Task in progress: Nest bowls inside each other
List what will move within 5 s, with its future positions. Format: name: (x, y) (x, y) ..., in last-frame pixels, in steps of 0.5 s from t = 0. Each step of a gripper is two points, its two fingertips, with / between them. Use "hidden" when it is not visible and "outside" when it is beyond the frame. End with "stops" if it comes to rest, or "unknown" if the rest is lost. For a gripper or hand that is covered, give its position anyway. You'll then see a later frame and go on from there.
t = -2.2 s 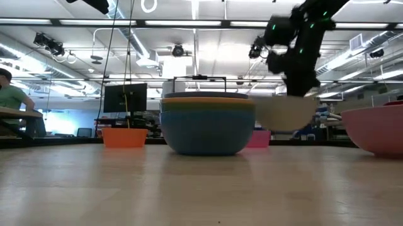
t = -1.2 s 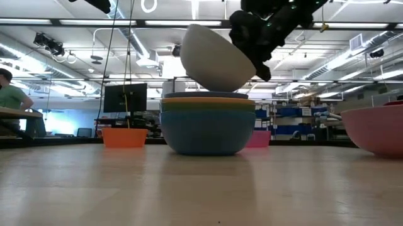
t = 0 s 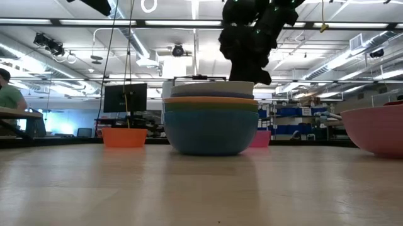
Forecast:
dark green bowl: hidden hidden hidden hidden hidden hidden hidden hidden hidden (189, 102) (194, 54)
robot's left gripper: (109, 15)/(110, 11) (117, 45)/(119, 45) (154, 56)/(154, 57) (173, 91)/(176, 87) (178, 119)/(181, 116) (176, 114)/(179, 113) (171, 114)/(176, 112) (174, 125)/(179, 122) (176, 130)/(179, 129) (187, 111)/(187, 111) (190, 59)/(190, 59)
robot's right gripper: (228, 91)/(233, 96) (248, 30)/(252, 35) (259, 31)/(263, 36) (262, 28)/(266, 33) (266, 31)/(269, 36) (266, 32)/(270, 37) (266, 32)/(270, 37) (266, 32)/(270, 37) (266, 32)/(270, 37) (269, 34)/(273, 39) (279, 41)/(284, 44)

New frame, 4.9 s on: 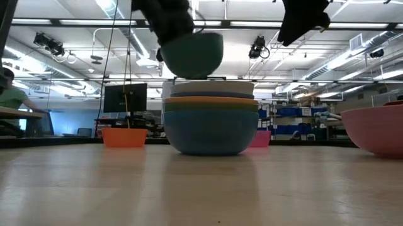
dark green bowl: (192, 55) (203, 48) (211, 65) (210, 75) (211, 84) (211, 87) stops
robot's left gripper: (189, 66)/(189, 66) (198, 55)/(199, 55) (202, 74)/(202, 74) (201, 74)/(202, 72) (200, 72)/(201, 70) (201, 73)/(205, 67) (203, 58)/(207, 51) (201, 66)/(205, 63) (203, 64)/(207, 60) (201, 69)/(206, 65) (201, 70)/(205, 66)

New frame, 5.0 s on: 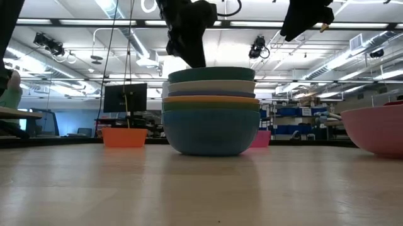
large light pink bowl: (395, 131) (395, 131) (395, 131) (397, 131) (356, 105) (259, 42) (232, 39) (223, 51) (217, 65) (217, 75) (217, 75)
robot's left gripper: (201, 70)/(205, 66) (142, 13)/(145, 10) outside (112, 22)/(114, 14) (114, 21)/(116, 13) (112, 25)/(115, 20) (105, 54)/(110, 54) (116, 90)/(121, 90) (119, 104)/(125, 105) stops
robot's right gripper: (282, 36)/(286, 40) (360, 61)/(363, 63) (385, 89)/(389, 93) (396, 118)/(400, 122) (366, 110)/(366, 110) (246, 2)/(246, 2) (218, 40)/(218, 40) (222, 34)/(222, 37) (224, 40)/(226, 50) (241, 46)/(242, 55) outside

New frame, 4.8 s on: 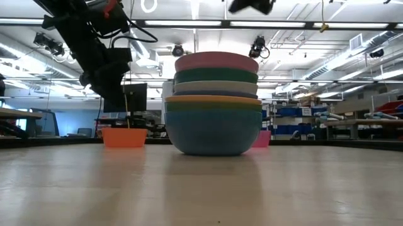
small bright orange bowl: (124, 137) (124, 137) (124, 137) (124, 137) (136, 117) (157, 83) (178, 48) (200, 23) (209, 51) hidden hidden
robot's left gripper: (120, 106)/(125, 107) (119, 114)/(120, 116) (122, 118)/(118, 121) (124, 134)/(121, 137) (129, 138)/(129, 138) (159, 72)/(159, 72) (177, 31)/(177, 31) outside (214, 41)/(214, 41) (216, 50)/(215, 45) (220, 17)/(219, 10)
robot's right gripper: (231, 0)/(232, 13) outside outside/(248, 3) outside/(249, 4) (258, 15)/(259, 20) (262, 52)/(266, 53) (253, 65)/(256, 67) (253, 72)/(256, 74) (253, 73)/(256, 74) (255, 74)/(258, 75) (255, 97)/(257, 99)

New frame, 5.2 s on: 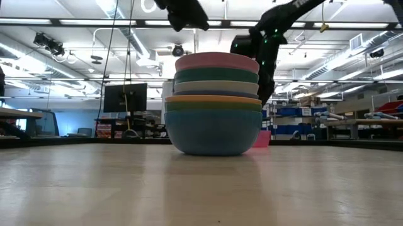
small hot pink bowl: (253, 139) (253, 139) (253, 139) (253, 139) (251, 110) (248, 66) (244, 27) (236, 41) (228, 55) hidden hidden
robot's left gripper: (209, 25)/(208, 18) (203, 31)/(202, 25) (207, 28)/(206, 21) (207, 29)/(206, 23) (210, 26)/(209, 20) (186, 51)/(185, 49) (175, 50)/(174, 49) (157, 24)/(156, 21) (143, 30)/(142, 27) (135, 40)/(134, 36) (134, 37)/(134, 32)
robot's right gripper: (254, 112)/(255, 113) (249, 121)/(251, 121) (245, 120)/(247, 121) (253, 135)/(254, 135) (261, 143)/(261, 143) (253, 97)/(253, 97) (239, 12)/(239, 12) (225, 36)/(225, 36) (221, 52)/(221, 52) (224, 47)/(223, 56) outside

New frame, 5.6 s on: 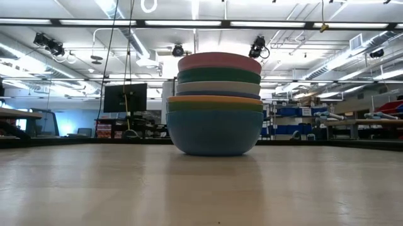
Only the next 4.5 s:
robot's left gripper: outside outside (85, 10)/(74, 3) (99, 42)/(92, 38) (103, 50)/(97, 46) stops
robot's right gripper: outside outside outside (317, 30)/(308, 37) (316, 48)/(307, 54) (310, 49)/(303, 55) stops

